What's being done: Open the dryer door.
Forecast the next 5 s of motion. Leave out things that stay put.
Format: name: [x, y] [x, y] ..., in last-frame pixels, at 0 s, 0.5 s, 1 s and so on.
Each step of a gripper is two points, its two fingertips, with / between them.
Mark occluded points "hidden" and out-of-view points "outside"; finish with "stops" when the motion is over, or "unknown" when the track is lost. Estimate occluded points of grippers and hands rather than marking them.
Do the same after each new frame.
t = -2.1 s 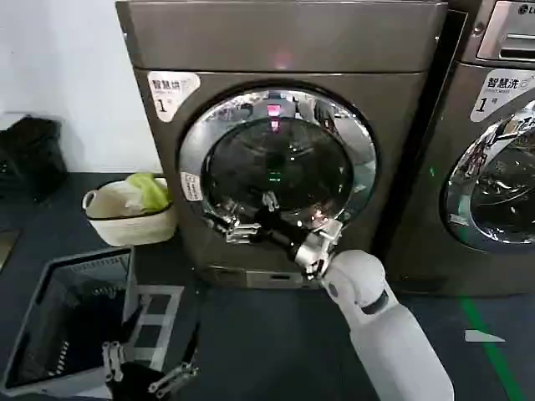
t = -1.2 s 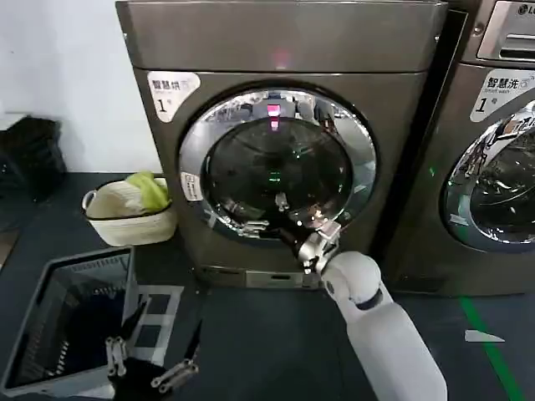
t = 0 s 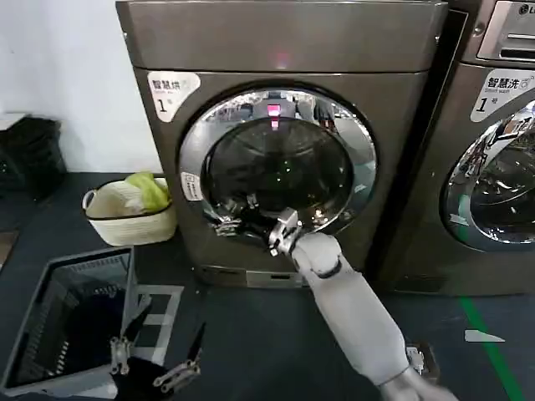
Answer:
round chrome-rimmed dryer door: [278, 165] [278, 165] [278, 165] [277, 166] [277, 168] [276, 170] [275, 174] [274, 178] [274, 184] [274, 188] [275, 195]
left gripper: [152, 303]/[206, 322] [156, 307]/[210, 324] [156, 307]/[211, 324] [156, 307]/[210, 324] [155, 306]/[209, 324] [152, 304]/[204, 321] [137, 295]/[184, 310] [105, 276]/[150, 285] [90, 246]/[131, 255] [91, 237]/[126, 243] [95, 226]/[125, 232]
right gripper: [201, 213]/[237, 185] [190, 214]/[223, 185] [185, 216]/[213, 186] [180, 218]/[207, 187] [176, 224]/[205, 192] [173, 233]/[202, 199] [172, 243]/[201, 207] [174, 255]/[202, 218] [178, 266]/[204, 227] [184, 278]/[206, 235] [196, 294]/[211, 248]

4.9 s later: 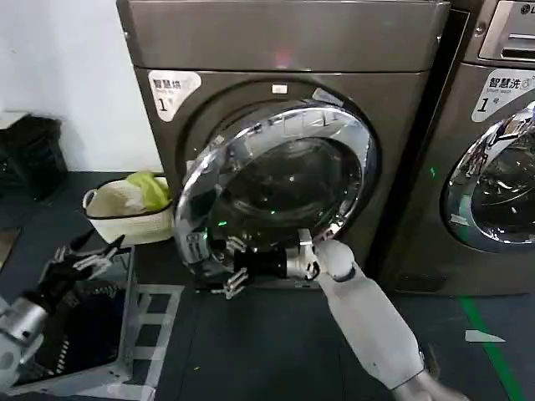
round chrome-rimmed dryer door: [275, 193] [277, 201] [280, 205] [282, 208] [282, 208] [285, 213] [293, 224] [312, 239] [344, 254] [376, 262] [400, 265]
left gripper: [94, 228]/[125, 235] [102, 215]/[131, 221] [129, 205]/[152, 217] [168, 211]/[187, 228] [187, 212]/[205, 238] [206, 214]/[221, 247] [228, 223]/[242, 257] [257, 240]/[268, 273] [282, 254]/[298, 292] [319, 273]/[334, 321] [356, 287]/[371, 340]
right gripper: [193, 289]/[209, 244] [209, 312]/[217, 261] [220, 320]/[225, 269] [235, 323]/[237, 272] [269, 316]/[274, 267] [308, 302]/[319, 258] [369, 284]/[389, 245] [450, 286]/[465, 250] outside outside outside

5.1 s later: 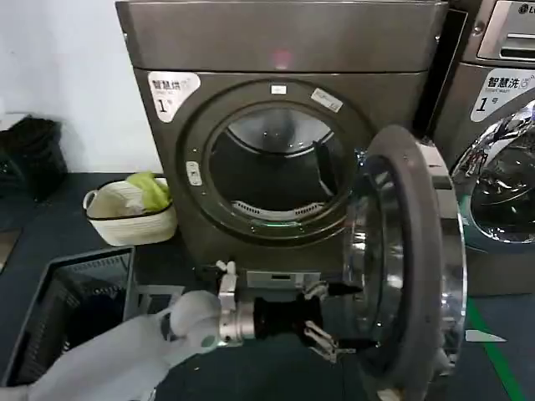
round chrome-rimmed dryer door: [405, 266] [432, 266] [454, 263] [468, 253] [477, 240] [479, 232] stops
left gripper: [363, 289]/[378, 343] [402, 289]/[420, 343] [432, 287]/[455, 339] [456, 277]/[482, 325] [474, 263]/[503, 308] [477, 254]/[504, 296] [465, 248]/[492, 287] [473, 250]/[503, 293] [469, 255]/[494, 304] [412, 265]/[427, 322] [352, 268]/[359, 328]

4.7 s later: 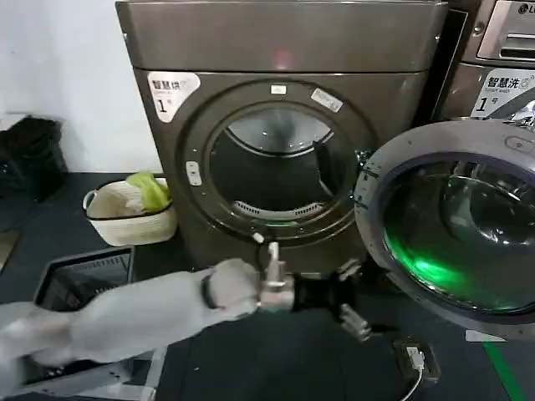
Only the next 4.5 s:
left gripper: [390, 269]/[400, 329] [328, 267]/[332, 327] [256, 272]/[241, 323] [190, 256]/[174, 300] [133, 248]/[114, 287] [98, 247]/[78, 286] [76, 248]/[55, 286] [69, 244]/[46, 281] [70, 240]/[47, 277] [70, 241]/[48, 277]

